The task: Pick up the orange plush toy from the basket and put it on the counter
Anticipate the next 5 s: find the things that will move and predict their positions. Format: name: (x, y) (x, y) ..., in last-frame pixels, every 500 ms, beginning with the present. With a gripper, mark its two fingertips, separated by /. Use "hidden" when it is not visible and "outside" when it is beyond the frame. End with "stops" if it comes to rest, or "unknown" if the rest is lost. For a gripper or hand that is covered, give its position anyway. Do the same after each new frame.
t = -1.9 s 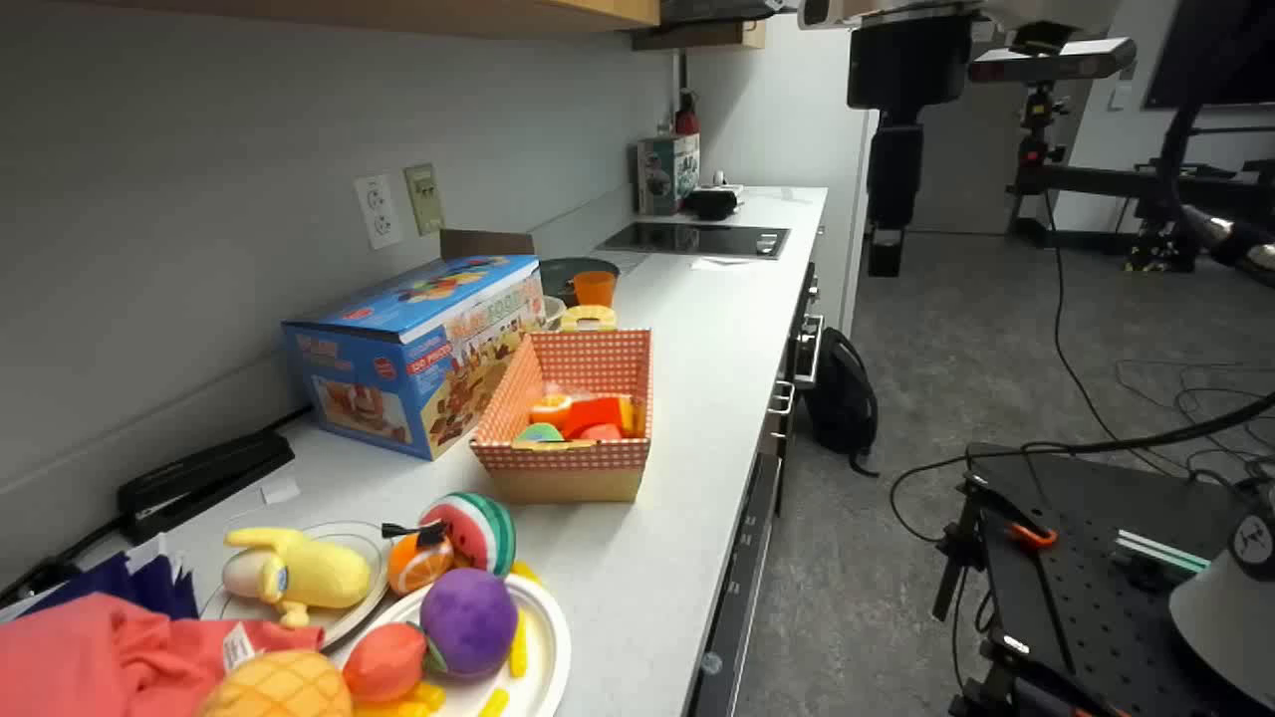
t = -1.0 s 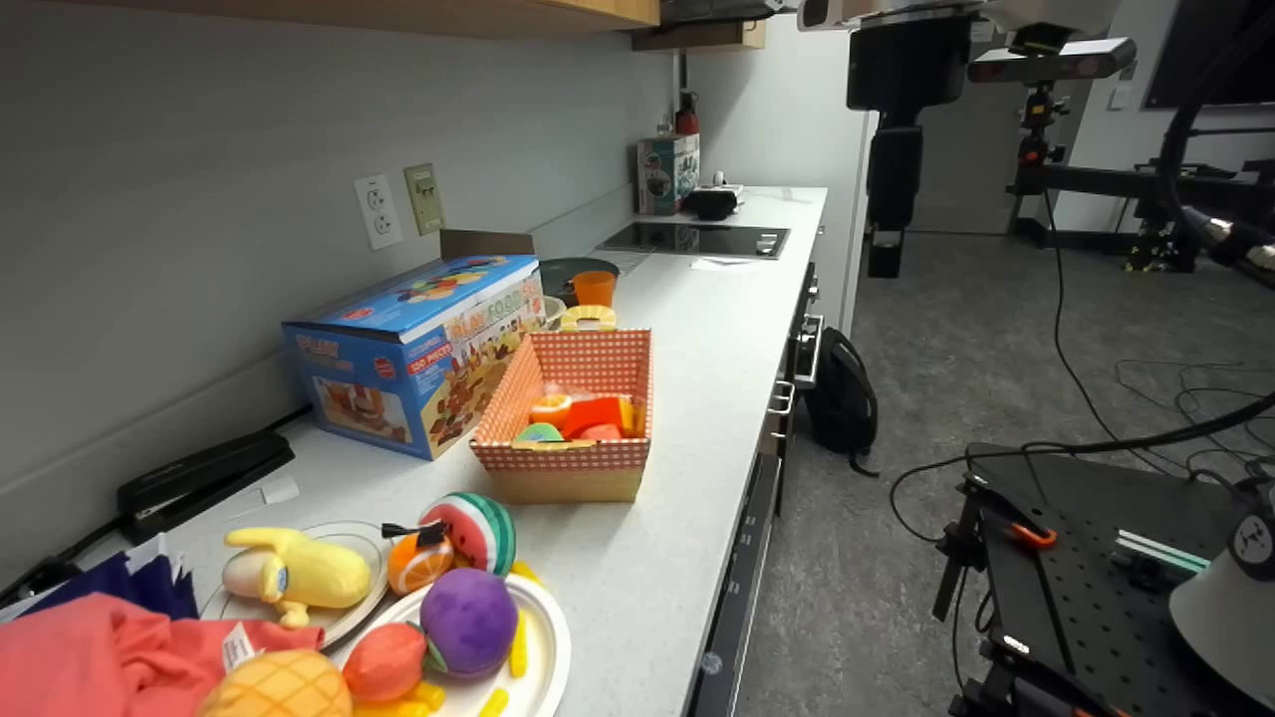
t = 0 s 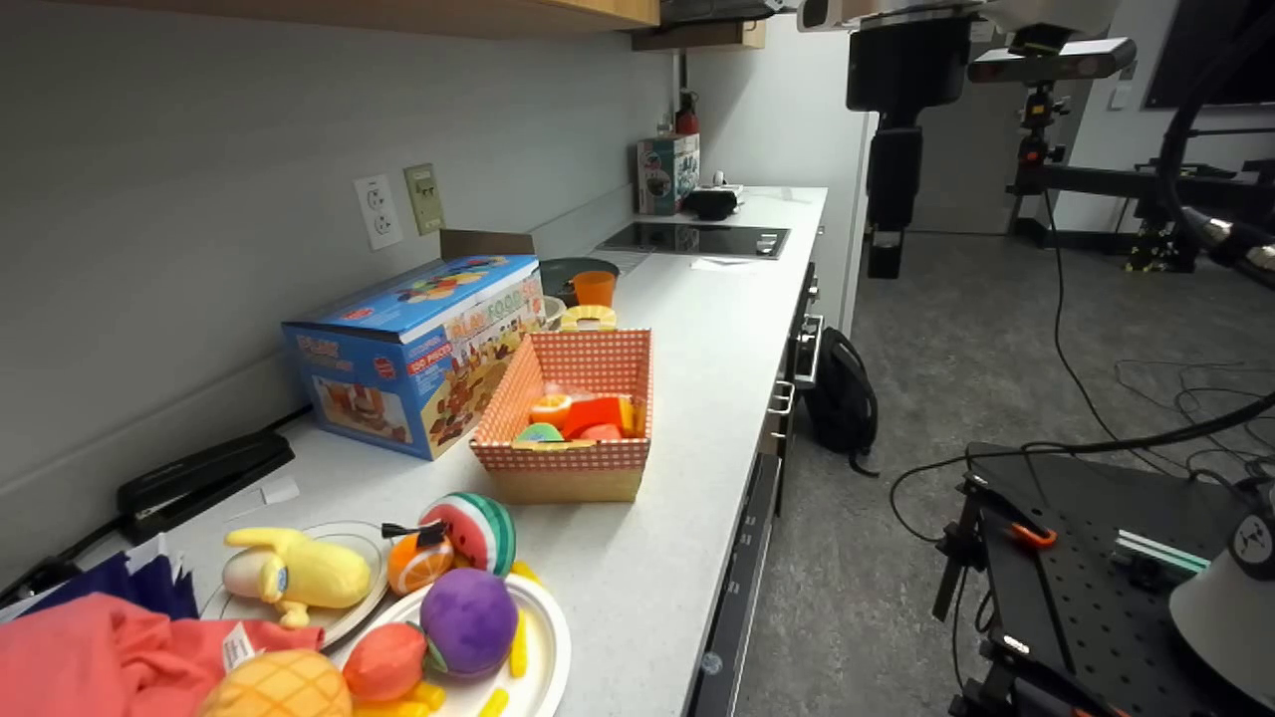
gripper: (884, 243)/(881, 274) (884, 243)/(881, 274) (884, 243)/(881, 274) (885, 245)/(883, 277) (885, 246)/(882, 277) (885, 246)/(883, 277) (885, 246)/(883, 277) (885, 246)/(883, 277) (885, 246)/(883, 277) (863, 183)/(852, 205) (836, 190)/(823, 214)

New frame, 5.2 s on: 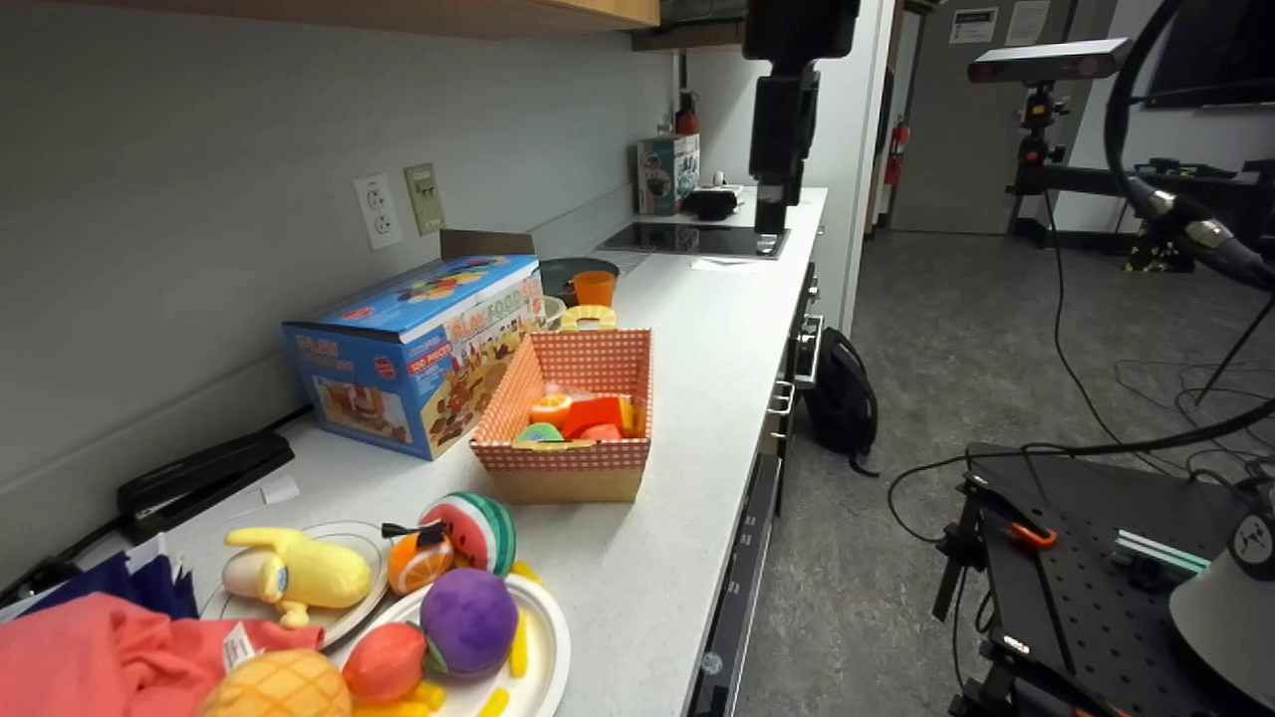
gripper: (786, 202)/(770, 230) (665, 248)/(635, 280) (647, 259)/(614, 292) (641, 267)/(607, 299) (589, 312)/(551, 344) (581, 351)/(544, 384) (570, 371)/(535, 404) (560, 390)/(534, 416) (540, 383)/(534, 388) (540, 335)/(538, 337) (563, 349)/(538, 370)

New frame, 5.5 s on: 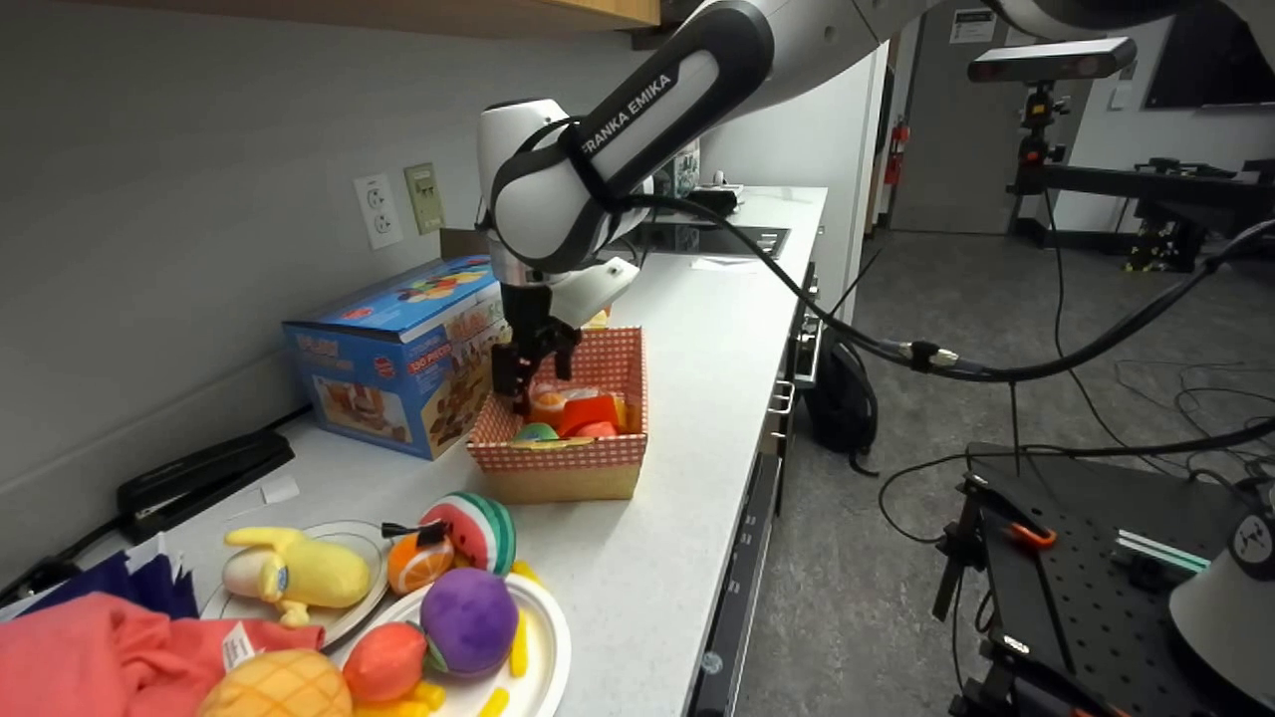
orange plush toy: (546, 408) (539, 412) (536, 411) (533, 358) (543, 344) (547, 364) (524, 413) (471, 430) (434, 476) (445, 531) (446, 542)
gripper: (563, 378)/(525, 412) (554, 396)/(516, 427) (545, 416)/(529, 429) (535, 366)/(524, 372) (547, 315)/(534, 320) (556, 379)/(543, 385) (534, 421)/(521, 430) (472, 439)/(457, 448) (441, 462)/(409, 483) (451, 427)/(383, 468) (478, 384)/(414, 415)

